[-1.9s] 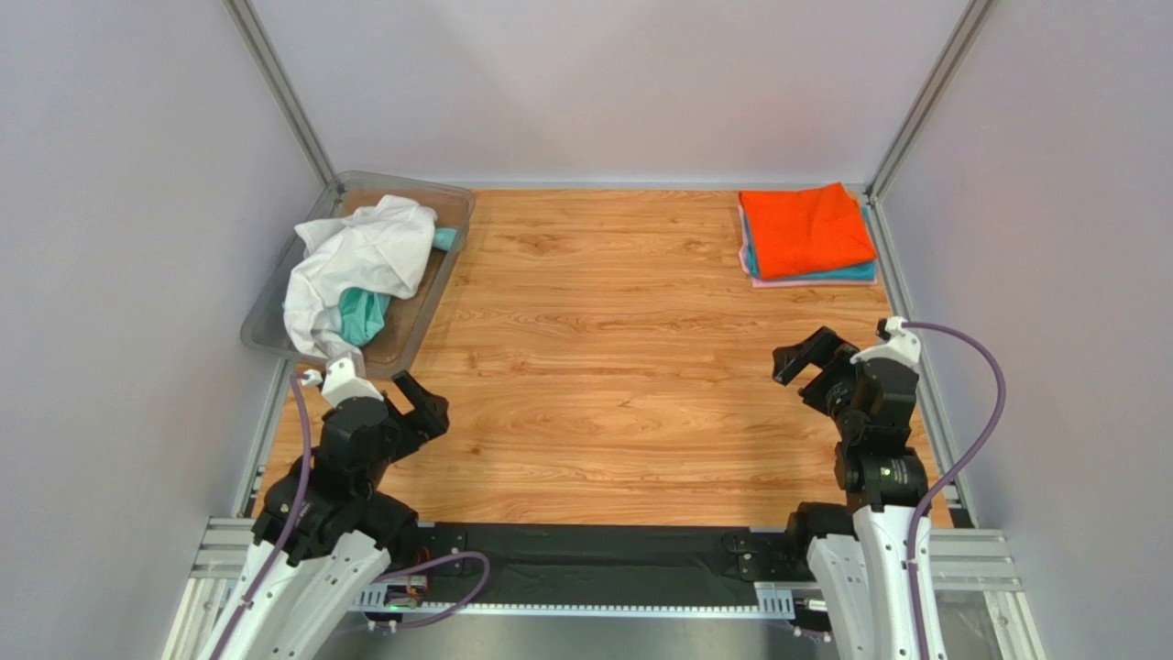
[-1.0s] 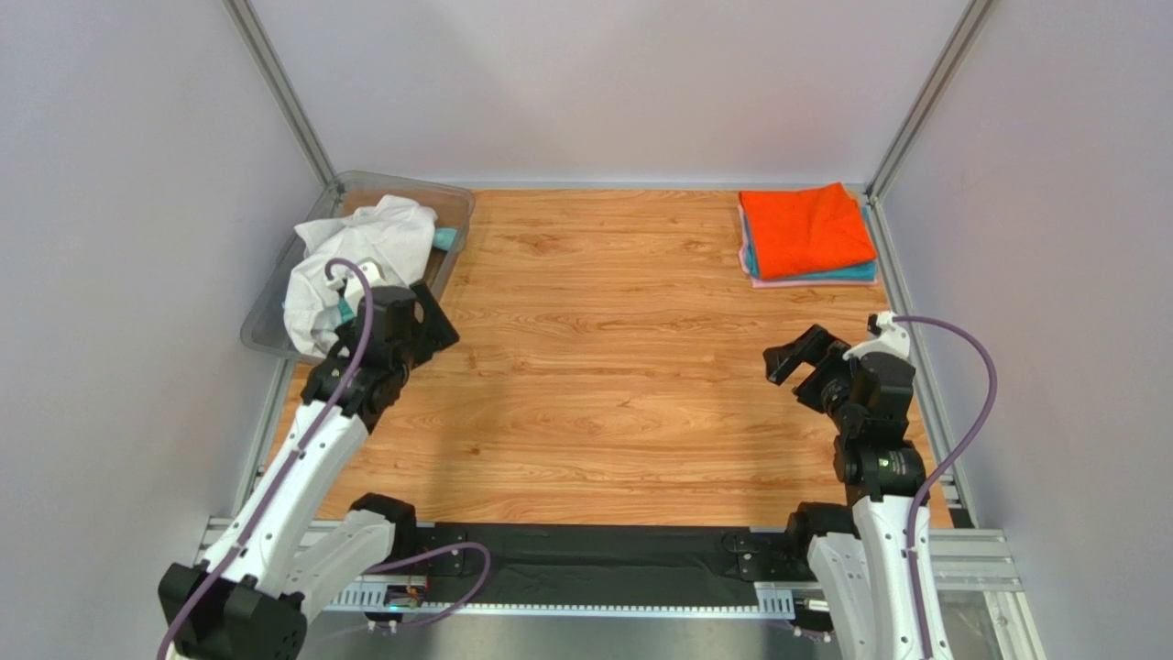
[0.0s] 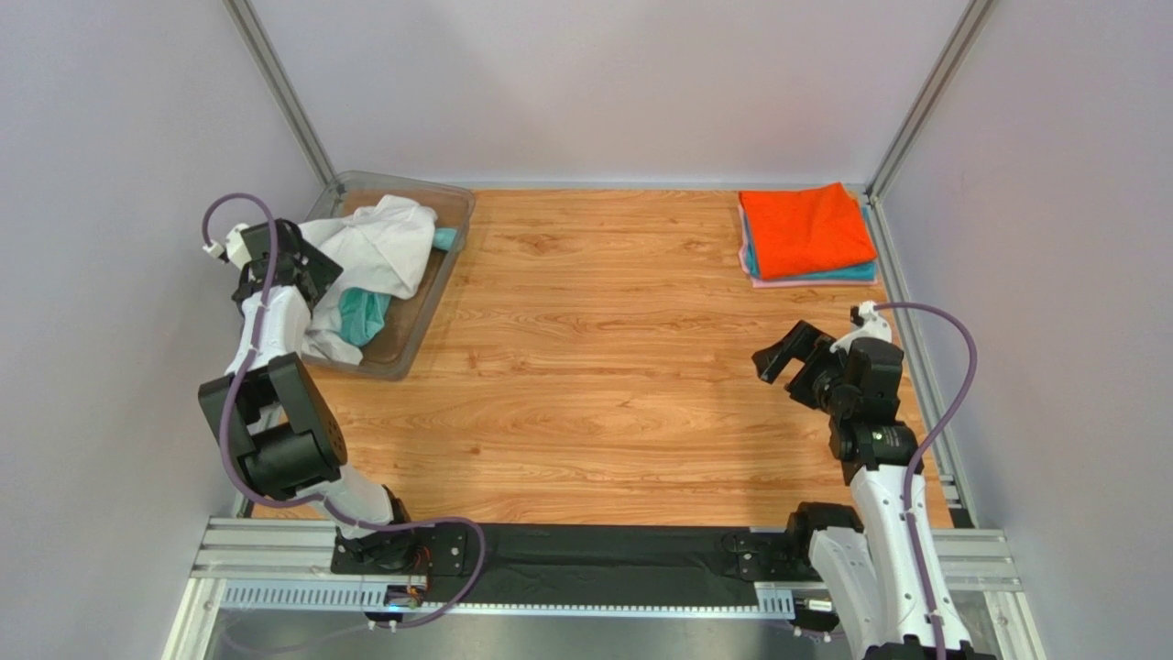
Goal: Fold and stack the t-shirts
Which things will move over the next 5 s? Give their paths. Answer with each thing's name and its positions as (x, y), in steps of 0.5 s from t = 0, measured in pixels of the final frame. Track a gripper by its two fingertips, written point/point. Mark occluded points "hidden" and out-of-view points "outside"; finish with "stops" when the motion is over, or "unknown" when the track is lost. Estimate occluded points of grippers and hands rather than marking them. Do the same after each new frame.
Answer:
white t-shirt: (356, 268) (359, 268) (360, 268) (353, 265) (354, 237) (404, 204) (593, 245) (634, 380) (631, 394) stops
robot's left gripper: (293, 315)/(325, 276) (303, 315)/(326, 287) (314, 294)/(314, 294) (291, 243)/(291, 243) (315, 171)/(315, 171) (353, 85)/(353, 85) (567, 143)/(567, 143) (524, 297)/(558, 289) (512, 366)/(552, 359) (525, 448)/(565, 445) (568, 445)/(606, 439)

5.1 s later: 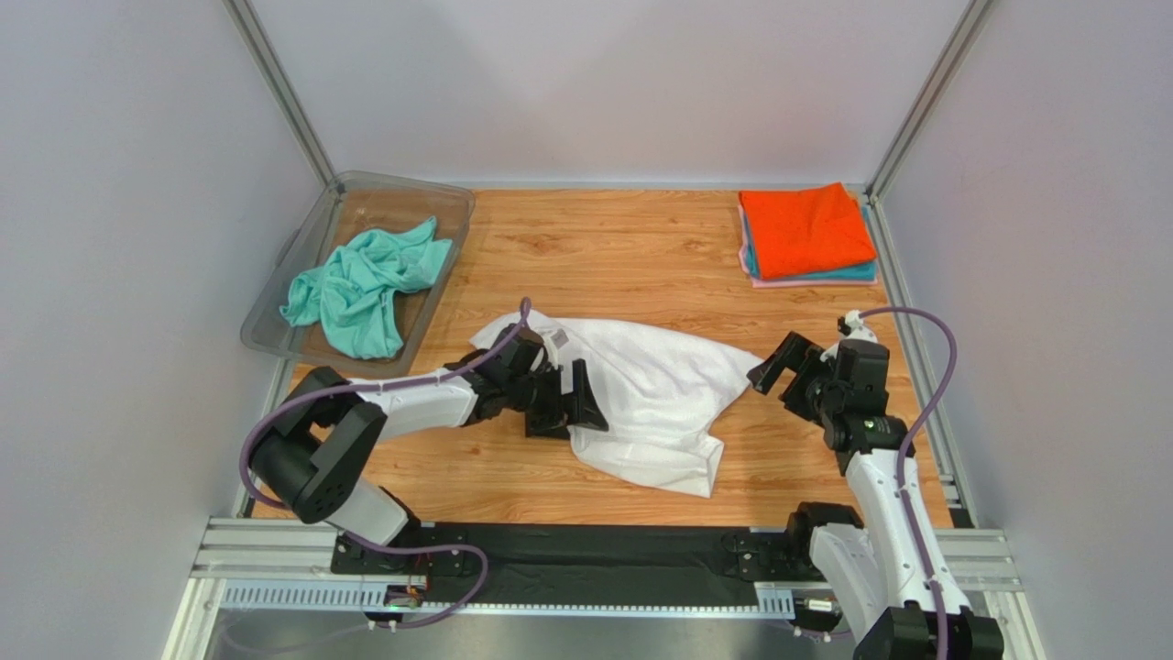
white t-shirt: (630, 392) (624, 369) (612, 346) (609, 345) (609, 345) (609, 345) (609, 345) (599, 343) (562, 362) (535, 387) (540, 383)
robot's left gripper: (569, 434)/(606, 425) (535, 327)/(570, 314) (528, 303)/(566, 294) (562, 440)/(607, 447) (582, 436)/(626, 433) (589, 425)/(612, 423) (597, 427)/(600, 427) (571, 415)/(571, 415) (439, 409)/(439, 409) (432, 421)/(432, 421) (430, 418)/(430, 418)
robot's right gripper: (751, 373)/(793, 396) (750, 374)/(792, 398) (751, 373)/(793, 397) (752, 371)/(794, 394) (747, 373)/(789, 396) (746, 374)/(787, 396) (745, 374)/(786, 396) (739, 375)/(780, 396) (707, 411)/(753, 422) (653, 433)/(689, 433) (663, 437)/(663, 437)

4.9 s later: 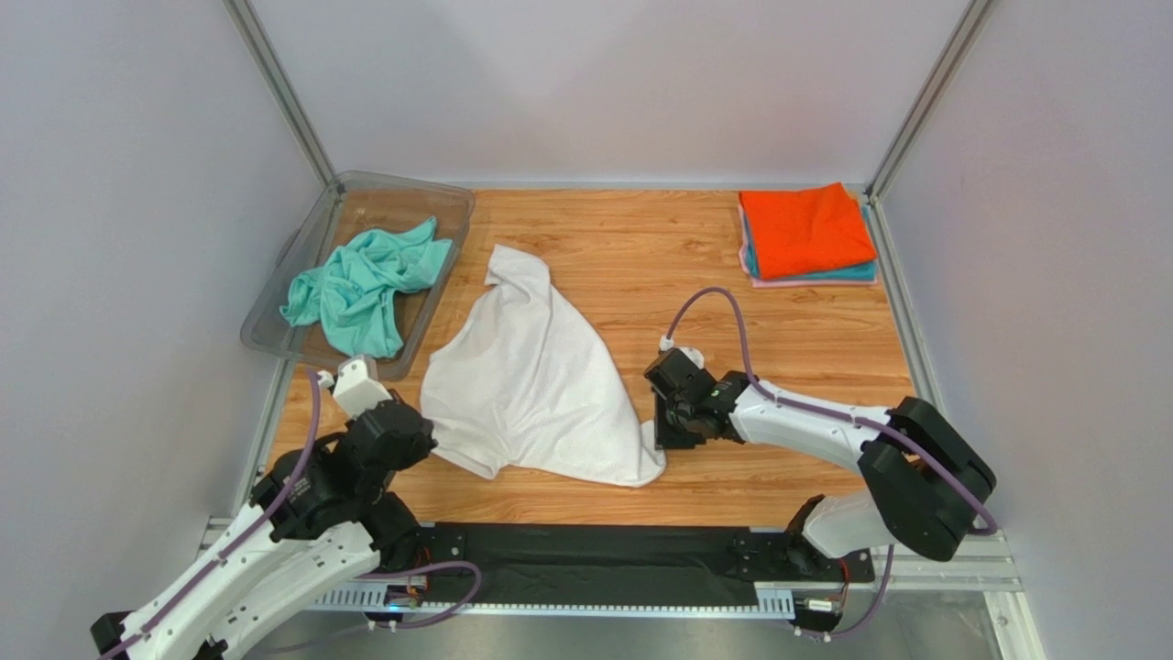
white t-shirt: (535, 387) (561, 367) (570, 343) (594, 268) (614, 188) (601, 216) (603, 344) stops
robot's left gripper: (429, 422)/(429, 422) (430, 333)/(430, 333) (401, 238)/(401, 238) (461, 146)/(461, 146) (460, 12)/(460, 12) (467, 314)/(467, 314) (478, 437)/(478, 437) (479, 443)/(479, 443) (474, 417)/(474, 417) (477, 393)/(477, 393) (479, 395)/(479, 395)
robot's right gripper: (658, 444)/(658, 444) (698, 327)/(698, 327) (803, 250)/(803, 250) (782, 180)/(782, 180) (831, 26)/(831, 26) (768, 284)/(768, 284) (743, 426)/(745, 427) (748, 433)/(749, 434) (752, 422)/(754, 423) (748, 410)/(759, 417) (754, 441)/(775, 461)

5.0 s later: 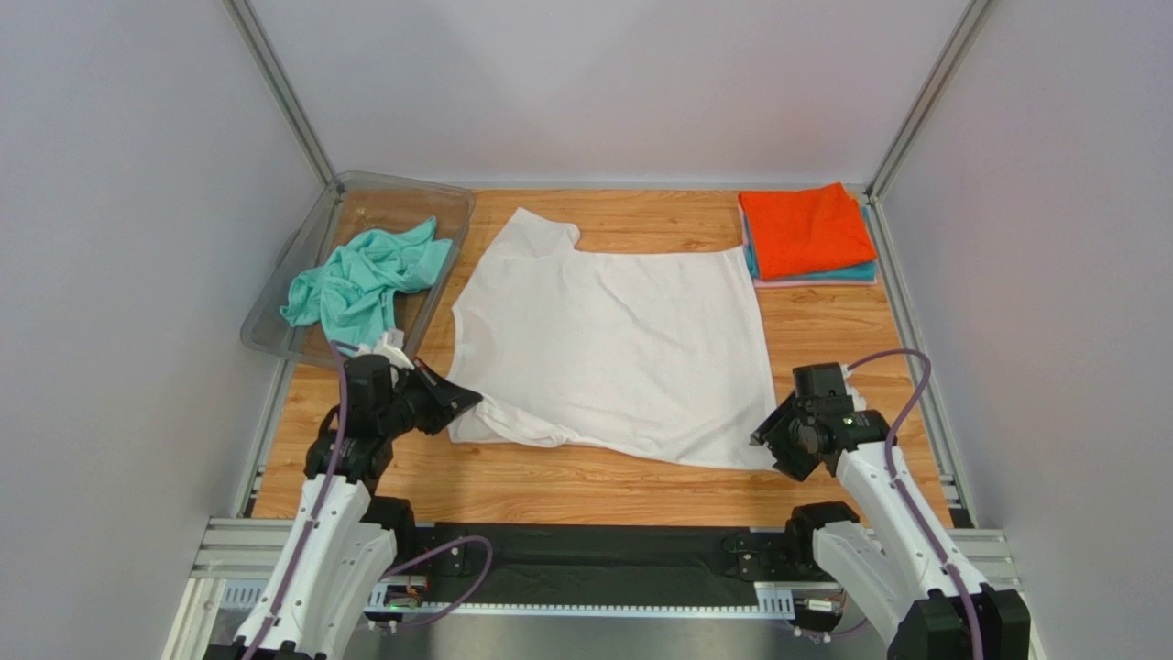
white t-shirt: (605, 346) (605, 346) (605, 345) (600, 331) (599, 323) (599, 321) (599, 321) (599, 321) (599, 375) (599, 376) (610, 365)
robot's left gripper: (479, 395)/(479, 395) (479, 396)/(479, 396) (478, 394)/(478, 394) (474, 365)/(474, 365) (472, 330)/(472, 330) (460, 322)/(491, 300) (483, 335)/(521, 316) (496, 387)/(531, 366) (479, 446)/(516, 426) (483, 441)/(520, 420) (502, 401)/(538, 380)
robot's right gripper: (755, 443)/(775, 463) (763, 454)/(769, 461) (767, 444)/(767, 444) (764, 392)/(764, 392) (757, 355)/(757, 355) (749, 329)/(761, 338) (721, 328)/(767, 352) (698, 359)/(743, 378) (708, 419)/(753, 442) (705, 403)/(750, 425) (703, 402)/(747, 424)

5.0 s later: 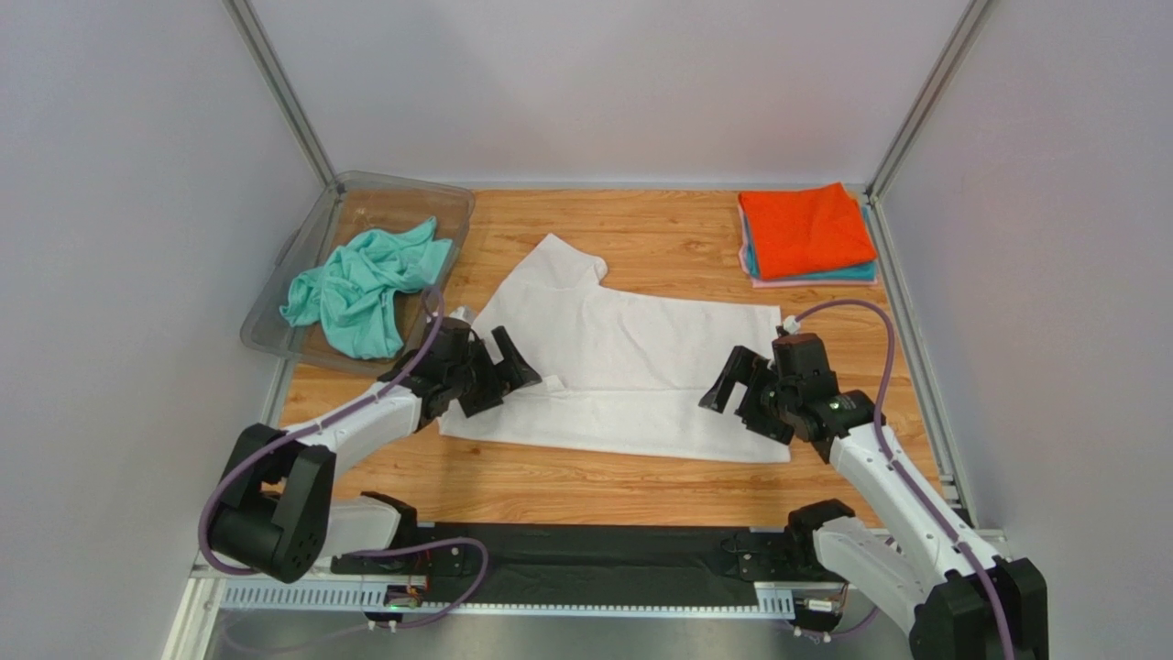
white t-shirt: (610, 365) (610, 365) (609, 366) (608, 367) (606, 369) (603, 370) (600, 370) (599, 372) (599, 376) (597, 405) (596, 418)
robot's left gripper: (503, 398)/(539, 377) (492, 383)/(529, 362) (461, 423)/(498, 399) (458, 426)/(494, 401) (455, 430)/(492, 405) (454, 435)/(491, 410) (456, 438)/(493, 413) (486, 400)/(521, 379) (495, 405)/(528, 385) (480, 442)/(514, 422) (477, 432)/(514, 411)
robot's right gripper: (703, 402)/(747, 424) (646, 400)/(691, 396) (547, 381)/(576, 353) (537, 386)/(546, 377) (551, 374)/(551, 374) (565, 364)/(570, 361) (583, 342)/(631, 328) (682, 395)/(734, 400) (689, 420)/(740, 429) (692, 446)/(741, 464) (693, 426)/(744, 441)

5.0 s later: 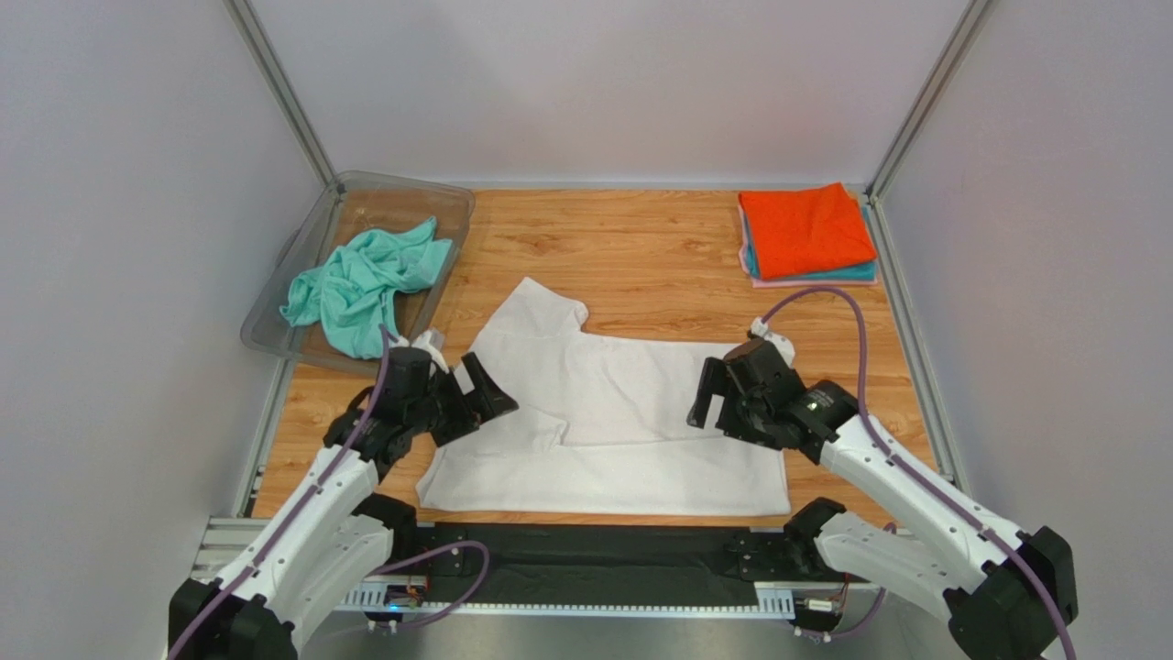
robot's left gripper: (478, 424)/(515, 404) (494, 299)/(538, 284) (503, 268)/(543, 263) (507, 283)/(529, 281) (527, 286)/(527, 286) (529, 290)/(529, 290) (527, 311)/(527, 311) (529, 313)/(529, 313) (529, 312)/(529, 312) (527, 313)/(527, 313) (505, 356)/(505, 356)
robot's right gripper: (691, 418)/(743, 432) (700, 391)/(754, 404) (707, 406)/(760, 420) (706, 411)/(759, 423) (707, 411)/(760, 424) (736, 353)/(785, 375) (752, 325)/(777, 337) (762, 334)/(774, 339) (770, 349)/(774, 350) (773, 349)/(773, 349) (780, 362)/(780, 362)

